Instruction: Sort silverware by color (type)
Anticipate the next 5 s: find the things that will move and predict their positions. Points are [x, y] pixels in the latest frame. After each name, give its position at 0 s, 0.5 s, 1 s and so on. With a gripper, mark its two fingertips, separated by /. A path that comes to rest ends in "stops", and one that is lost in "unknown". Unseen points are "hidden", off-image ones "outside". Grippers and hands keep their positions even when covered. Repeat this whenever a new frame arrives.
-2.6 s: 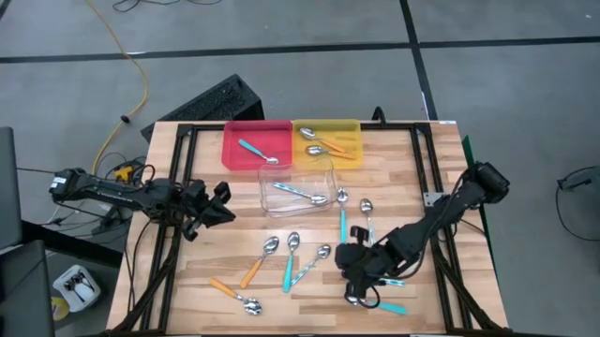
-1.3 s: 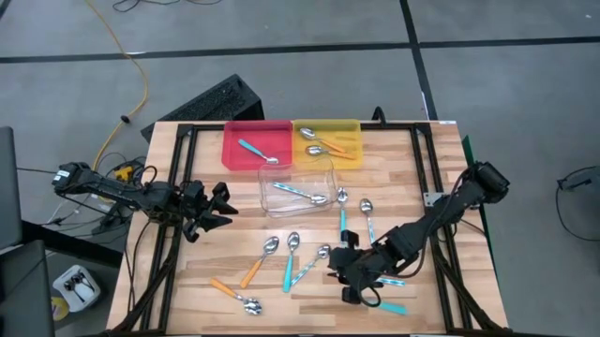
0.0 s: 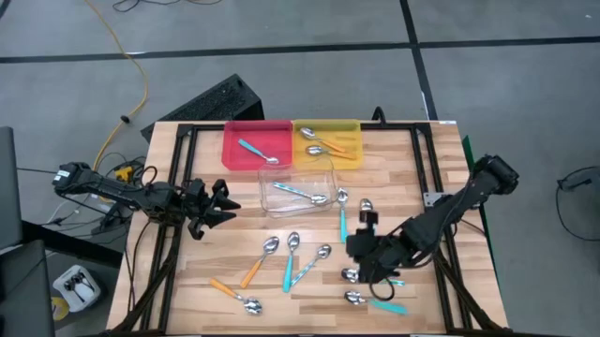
robot's right gripper: [347, 249]/[347, 242] [348, 225]/[348, 217] [350, 218]/[351, 211] [348, 217]/[349, 210] [348, 217]/[349, 210] [348, 217]/[349, 210] [349, 217]/[350, 210] [350, 222]/[350, 215] [347, 227]/[347, 220] [352, 229]/[355, 224] [374, 223]/[379, 220]

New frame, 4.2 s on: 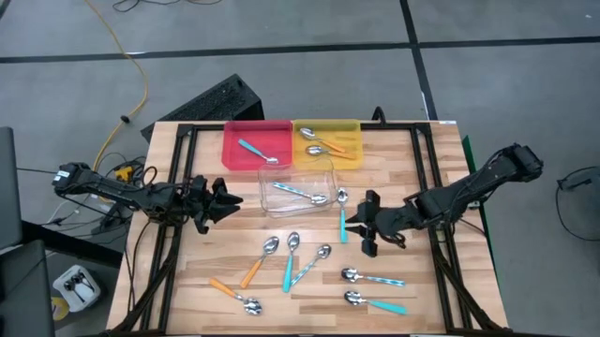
spoon with blue-and-white patterned handle: [370, 227] [370, 227] [370, 227] [370, 227] [370, 227] [370, 227] [369, 227] [368, 227] [368, 225] [362, 211] [351, 188]
robot's right gripper: [344, 228]/[345, 222] [365, 229]/[368, 225] [373, 225]/[379, 220] [372, 227]/[381, 221] [369, 228]/[378, 223] [366, 230]/[375, 225] [369, 231]/[372, 228] [369, 229]/[371, 228] [368, 225]/[370, 224] [370, 216]/[371, 215] [366, 194]/[368, 193]

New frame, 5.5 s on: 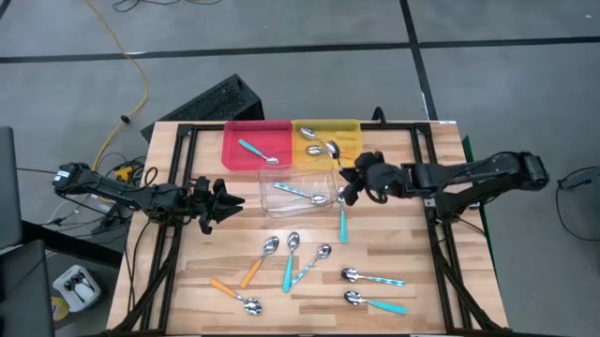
spoon with blue-and-white patterned handle: [340, 166] [329, 158] [317, 159] [301, 168] [294, 178] [296, 183] [298, 183] [300, 179] [301, 176] stops
robot's right gripper: [340, 172]/[341, 170] [327, 156]/[328, 154] [312, 159]/[313, 157] [297, 164]/[298, 162] [287, 177]/[287, 175] [292, 182]/[292, 180] [294, 183]/[294, 181] [295, 184]/[295, 182] [298, 184]/[298, 182] [298, 174]/[299, 172] [299, 177]/[299, 175]

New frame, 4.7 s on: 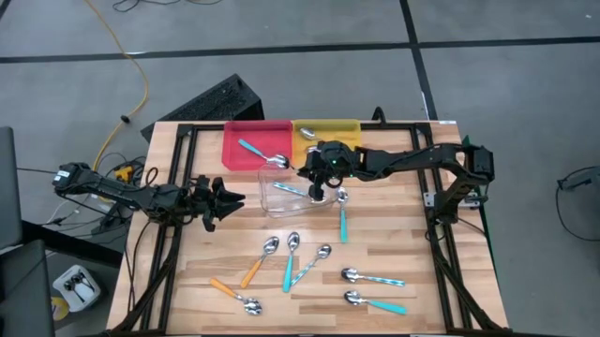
spoon with blue-and-white patterned handle: [301, 173] [301, 175] [300, 179] [301, 184] [302, 186] [303, 188] [304, 189] [302, 190] [300, 192] stops
robot's right gripper: [298, 174]/[298, 172] [298, 177]/[298, 175] [298, 182]/[298, 180] [298, 184]/[299, 182] [300, 187]/[300, 185] [302, 189]/[303, 188] [302, 191]/[303, 189] [302, 191]/[303, 189] [299, 190]/[300, 185] [292, 183]/[293, 177] [307, 167]/[308, 161]

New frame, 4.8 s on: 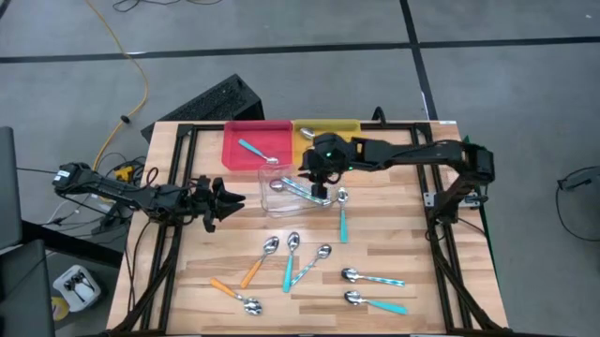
robot's right gripper: [298, 176]/[299, 170] [333, 159]/[334, 153] [367, 174]/[369, 168] [360, 193]/[361, 187] [355, 193]/[357, 188] [354, 193]/[356, 188] stops

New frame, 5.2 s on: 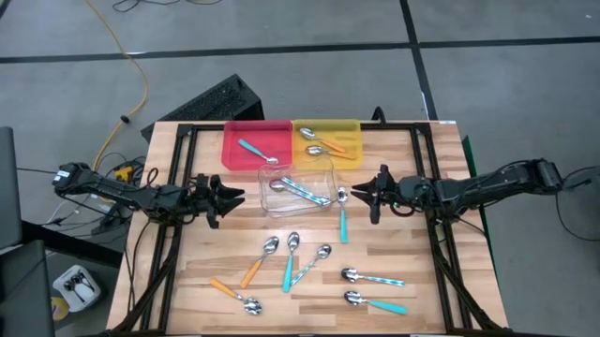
robot's left gripper: [245, 192]/[245, 199] [245, 192]/[245, 198] [244, 193]/[243, 200] [235, 189]/[233, 197] stops

